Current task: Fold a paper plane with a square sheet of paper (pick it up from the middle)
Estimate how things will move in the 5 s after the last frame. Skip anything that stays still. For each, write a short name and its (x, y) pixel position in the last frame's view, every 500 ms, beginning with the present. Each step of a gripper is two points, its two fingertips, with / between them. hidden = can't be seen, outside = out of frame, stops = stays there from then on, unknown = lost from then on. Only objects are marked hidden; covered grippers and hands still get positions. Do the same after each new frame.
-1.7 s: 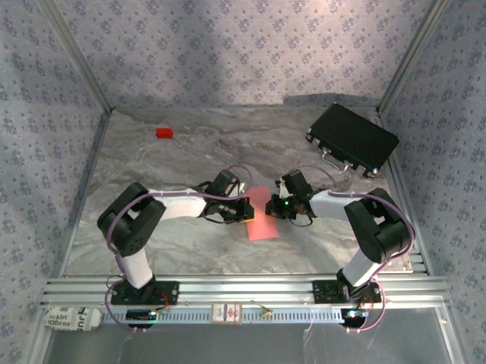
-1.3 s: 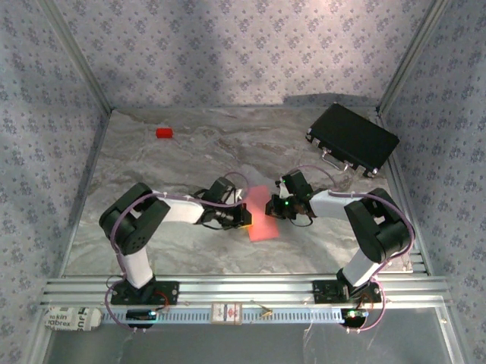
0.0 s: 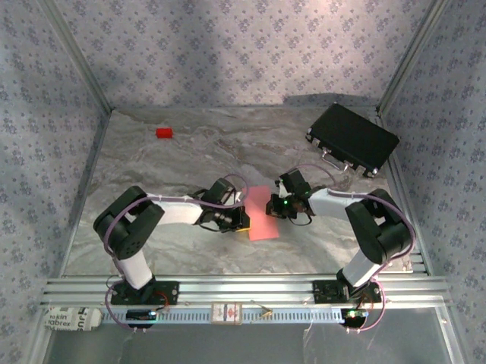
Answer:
robot's left gripper: (250, 227)/(250, 227) (245, 204)/(247, 203) (248, 195)/(250, 194) stops
robot's right gripper: (267, 212)/(268, 212) (280, 209)/(285, 210) (281, 219)/(286, 221) (273, 226)/(281, 229) (272, 228)/(280, 232) (270, 228)/(278, 231) (272, 230)/(280, 233) (271, 229)/(276, 232) (270, 226)/(277, 229) (272, 219)/(279, 223) (271, 220)/(276, 223)

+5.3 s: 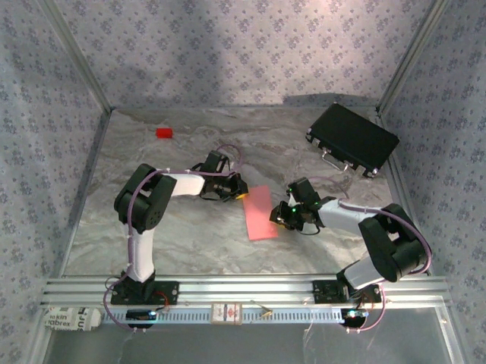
robot's right gripper: (270, 220)/(275, 222) (265, 220)/(270, 222) (264, 216)/(269, 218) (265, 219)/(269, 221) (259, 225)/(267, 229) (249, 233)/(257, 240) (248, 238)/(256, 246) (252, 229)/(259, 237) (257, 219)/(265, 227) (254, 216)/(262, 222) (256, 215)/(262, 219)

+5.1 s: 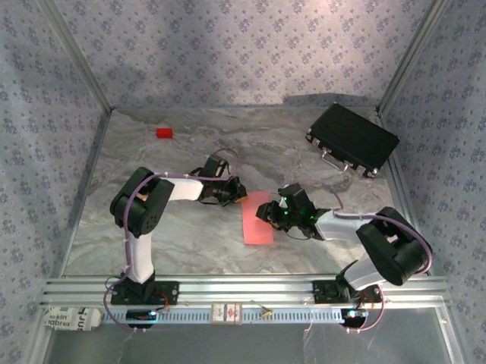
robot's left gripper: (247, 197)/(247, 197) (245, 198)/(250, 195) (242, 192)/(251, 188) (249, 219)/(258, 225) (259, 224)/(269, 241) (261, 221)/(270, 240) (265, 223)/(270, 232) (265, 226)/(266, 227) (264, 221)/(264, 221) stops
robot's right gripper: (256, 214)/(262, 218) (261, 216)/(261, 216) (264, 211)/(265, 212) (266, 210)/(269, 213) (264, 208)/(265, 209) (265, 209)/(266, 210) (266, 209)/(267, 210) (266, 206)/(270, 209) (284, 204)/(291, 209) (277, 223)/(278, 224) (265, 224)/(266, 224)

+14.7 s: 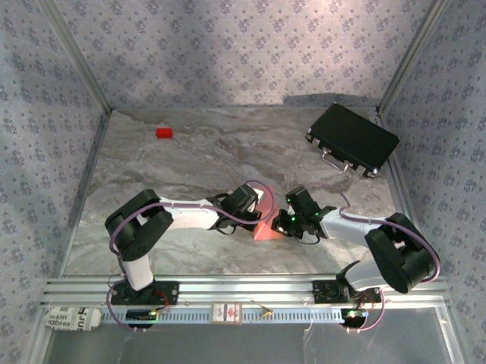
robot's right gripper: (273, 228)/(274, 228) (270, 218)/(270, 218) (264, 215)/(264, 215) (266, 219)/(266, 220) (271, 213)/(271, 213) (271, 209)/(272, 209) (275, 208)/(275, 208) (271, 205)/(271, 206) (265, 218)/(265, 219) stops

